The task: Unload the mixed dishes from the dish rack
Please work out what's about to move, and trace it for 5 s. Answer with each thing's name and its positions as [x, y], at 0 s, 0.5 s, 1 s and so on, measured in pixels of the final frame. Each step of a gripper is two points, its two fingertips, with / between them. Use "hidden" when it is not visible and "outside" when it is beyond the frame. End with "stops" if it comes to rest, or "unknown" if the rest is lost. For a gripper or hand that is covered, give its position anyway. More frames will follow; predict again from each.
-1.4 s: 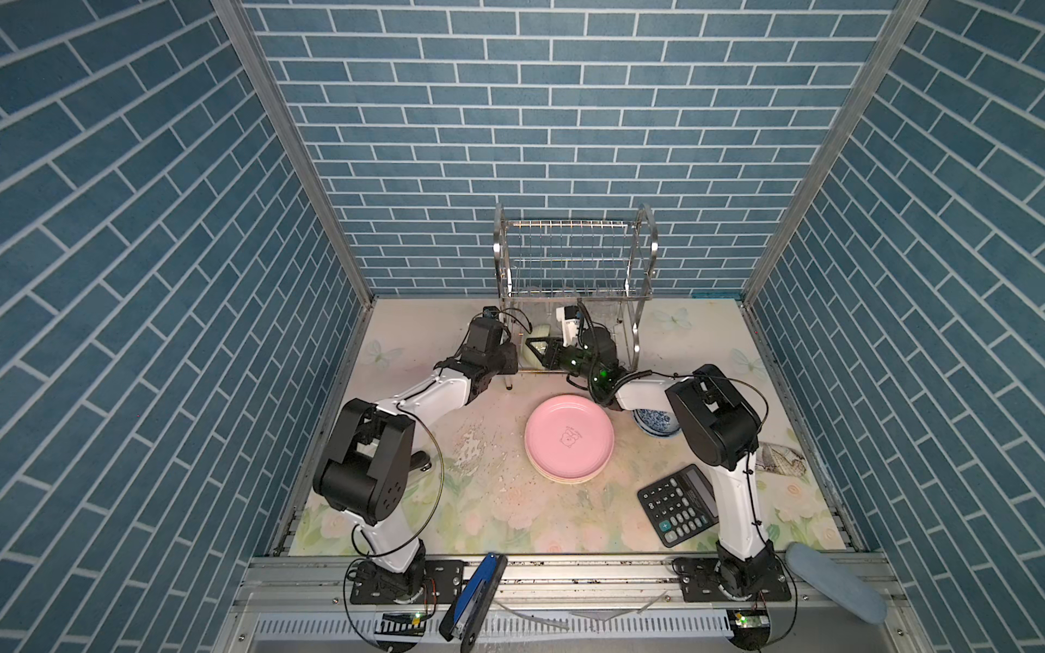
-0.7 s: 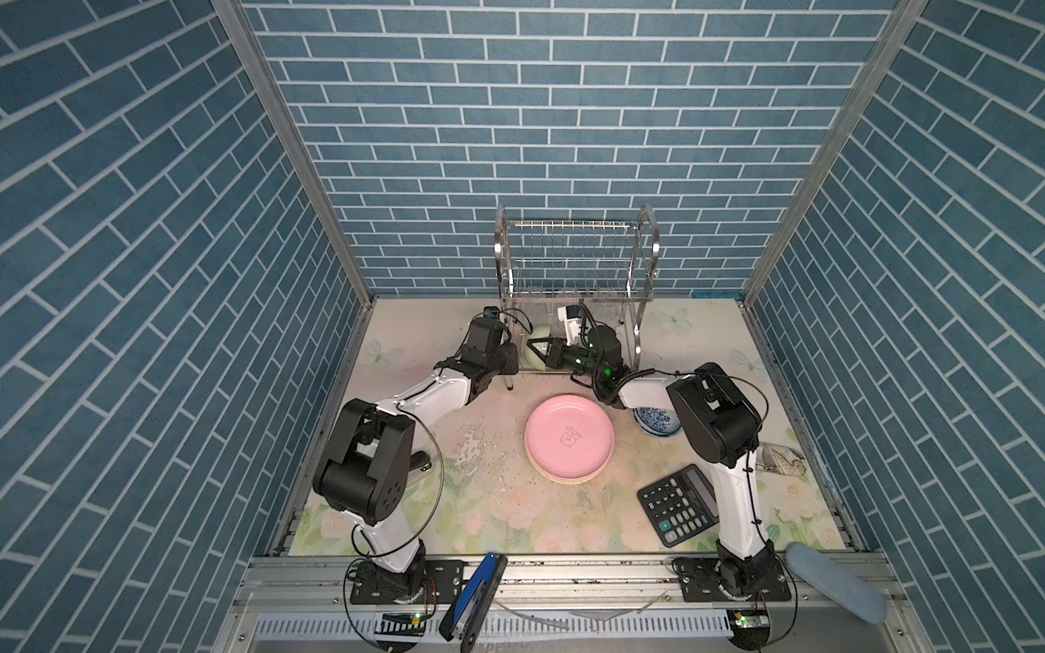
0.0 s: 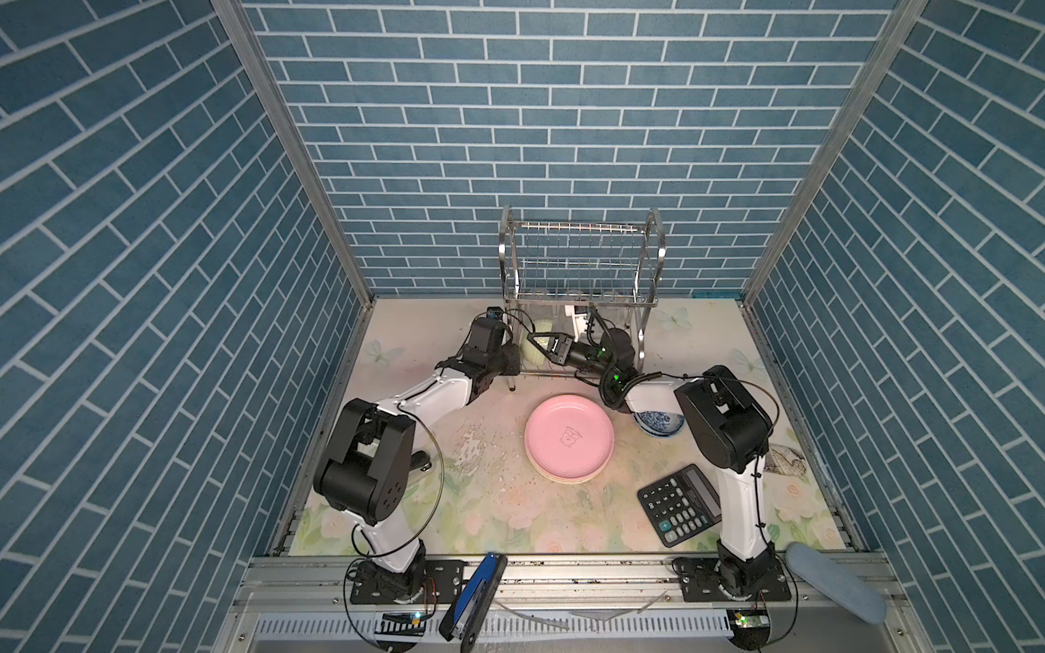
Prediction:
pale green bowl: [539, 343] [546, 346] [552, 350] [568, 368] [598, 396] [652, 415] [663, 415] stops
robot's right gripper: [529, 336]/[530, 336] [538, 337]/[538, 337] [545, 344]/[546, 344] [552, 364]/[552, 364] [582, 396]/[584, 396] [633, 415]/[637, 414] stops

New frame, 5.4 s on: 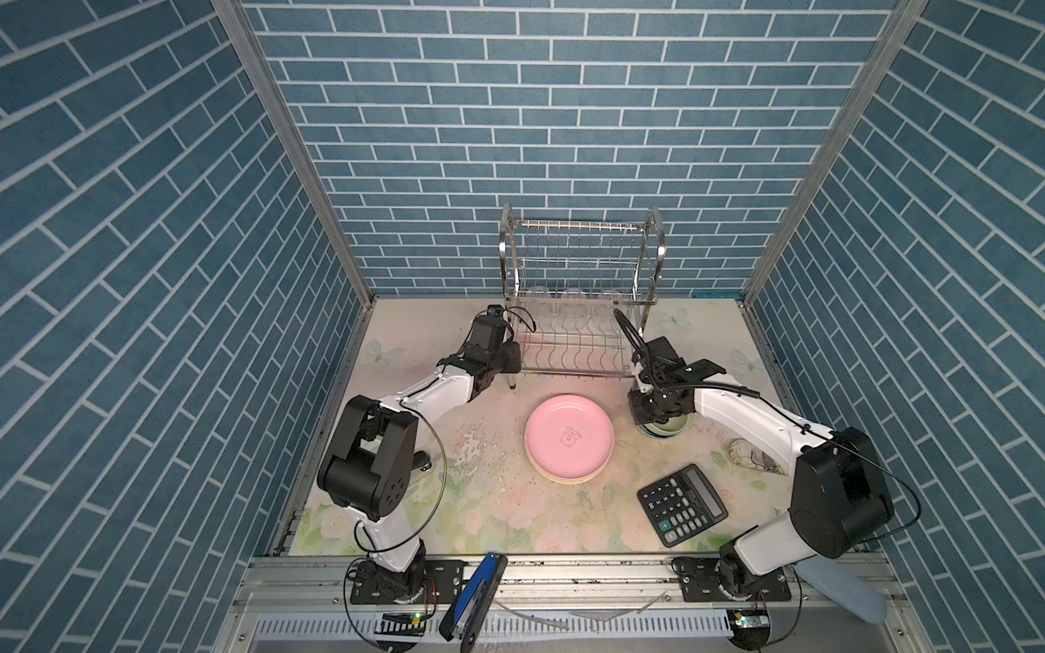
robot's right gripper: [637, 414]/[641, 414] [632, 414]/[645, 411] [622, 393]/[638, 389] [578, 372]/[595, 364] [553, 351]/[585, 337] [554, 329]/[587, 318] [553, 315]/[585, 311] [551, 300]/[584, 298] [559, 296]/[585, 295] [559, 297]/[585, 297] [559, 306]/[583, 309]

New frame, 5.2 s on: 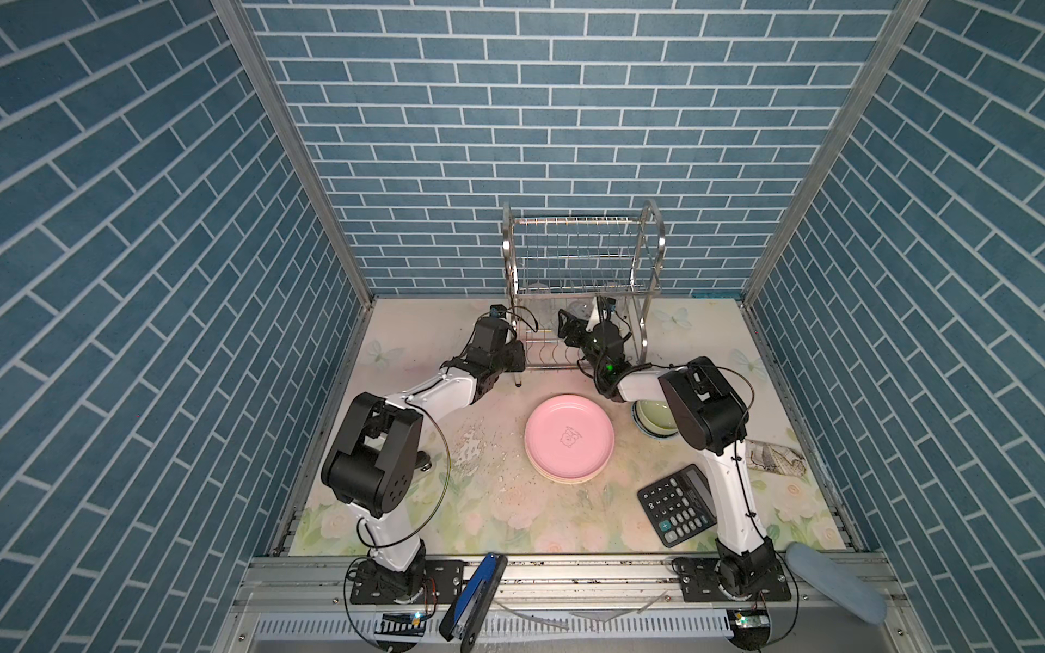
clear glass cup: [573, 312] [576, 320] [568, 331] [569, 342] [570, 351] [572, 353] [573, 353] [574, 354] [567, 353] [544, 362] [505, 406]
robot's left gripper: [515, 348]/[519, 348] [515, 349]/[519, 348] [502, 358]/[523, 356] [490, 361]/[515, 357] [525, 363]/[549, 363] [556, 366]/[570, 366] [569, 359]/[577, 359] [583, 355]/[584, 355] [574, 353]/[575, 353] [543, 365]/[544, 365] [507, 421]/[508, 421]
robot's right gripper: [561, 311]/[584, 316] [573, 309]/[588, 320] [567, 317]/[579, 328] [567, 332]/[578, 341] [572, 335]/[581, 345] [573, 337]/[581, 348] [575, 336]/[581, 347] [586, 327]/[586, 341] [580, 329]/[585, 342] [581, 335]/[595, 347] [582, 346]/[609, 354]

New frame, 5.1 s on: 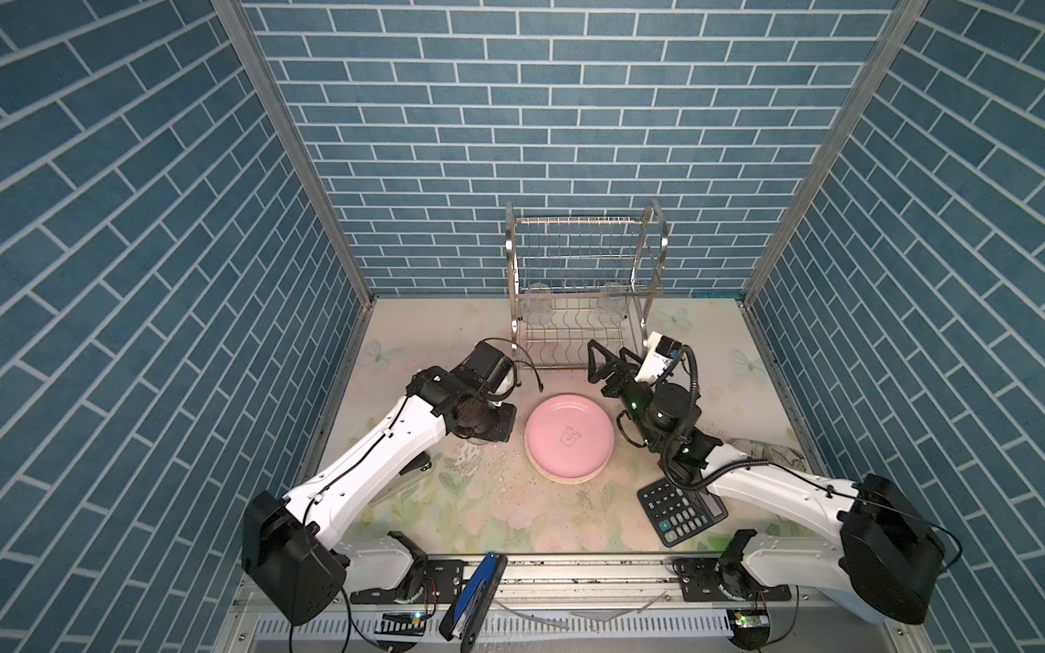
clear glass cup: [496, 416] [497, 430] [499, 441] stops
robot's left gripper: [503, 429]/[504, 430] [508, 444]/[509, 445] [517, 450]/[518, 450] [522, 451]/[533, 454] [511, 406]/[535, 413] [485, 380]/[526, 380] [493, 353]/[528, 353] [499, 345]/[515, 343] [511, 340]/[515, 340] [513, 343]/[517, 343] [513, 349]/[517, 348]
robot's right gripper: [590, 343]/[619, 351] [588, 354]/[622, 360] [585, 358]/[619, 363] [584, 360]/[619, 366] [563, 352]/[602, 351] [542, 338]/[580, 328] [536, 326]/[571, 318] [540, 321]/[575, 315] [537, 320]/[571, 315] [524, 304]/[558, 300] [522, 296]/[555, 293]

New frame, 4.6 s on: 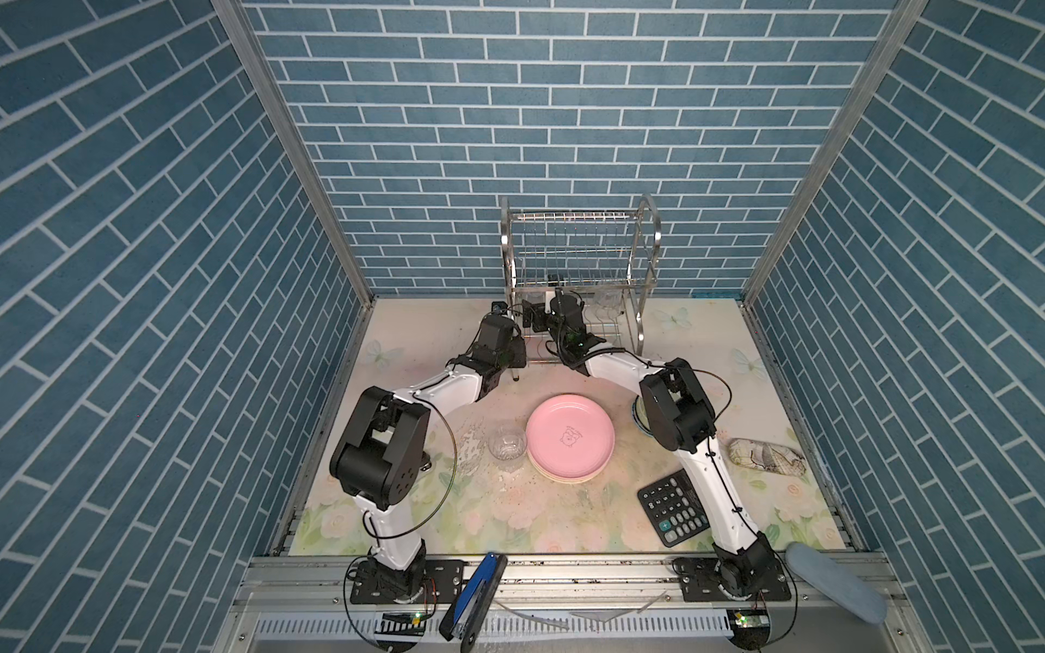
clear glass cup: [537, 299] [537, 303] [538, 306] [545, 303] [553, 311] [558, 320] [562, 328] [567, 332] stops
robot's left gripper: [513, 344]/[518, 344] [513, 350]/[517, 350] [514, 355]/[518, 355] [515, 355]/[519, 355] [515, 354]/[520, 354] [514, 353]/[518, 353] [501, 360]/[524, 358] [487, 363]/[515, 361] [533, 375]/[566, 387] [563, 354]/[584, 364] [576, 352]/[588, 358]
robot's right gripper: [523, 302]/[557, 298] [524, 299]/[557, 296] [529, 304]/[562, 302] [535, 300]/[561, 298] [543, 311]/[570, 310] [550, 322]/[573, 329] [557, 322]/[576, 333] [564, 324]/[577, 338] [570, 323]/[578, 339] stops

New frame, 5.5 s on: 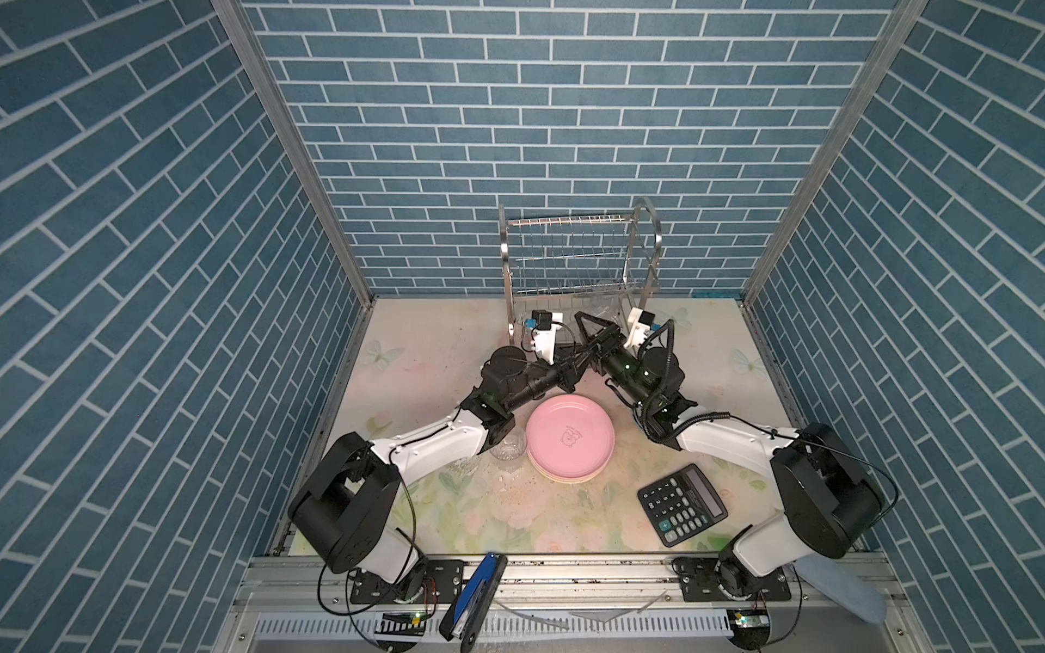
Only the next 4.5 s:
clear glass cup: [578, 333] [579, 336] [569, 349] [536, 421] [513, 491] [519, 496] stops
robot's left gripper: [592, 345]/[596, 347] [594, 345]/[595, 345] [568, 363]/[569, 363] [531, 440]/[533, 440] [517, 508]/[519, 509] [533, 515]/[534, 517] [533, 509]/[541, 520] [539, 448]/[562, 473] [489, 385]/[530, 392] [500, 362]/[536, 361]
robot's right gripper: [576, 316]/[579, 333] [574, 316]/[576, 336] [599, 321]/[609, 336] [610, 333]/[631, 348] [605, 337]/[627, 353] [605, 340]/[625, 357] [601, 343]/[622, 360] [593, 336]/[620, 347] [573, 344]/[608, 341] [574, 330]/[610, 323]

